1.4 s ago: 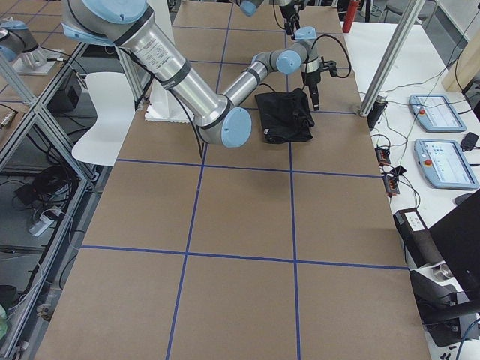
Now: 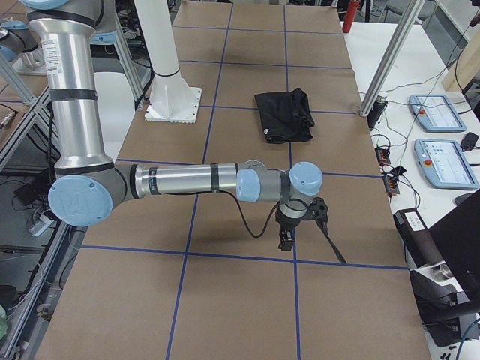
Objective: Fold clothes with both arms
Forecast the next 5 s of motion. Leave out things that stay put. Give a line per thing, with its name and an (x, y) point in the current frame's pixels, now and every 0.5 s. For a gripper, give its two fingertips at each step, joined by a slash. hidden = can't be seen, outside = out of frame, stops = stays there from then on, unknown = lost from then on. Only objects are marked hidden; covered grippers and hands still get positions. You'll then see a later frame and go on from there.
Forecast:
robot's right gripper: (279, 221)/(282, 245) (270, 232)/(270, 258) (264, 236)/(264, 263) (258, 243)/(256, 270) (259, 239)/(257, 266) (259, 236)/(257, 263) (259, 234)/(258, 260) stops

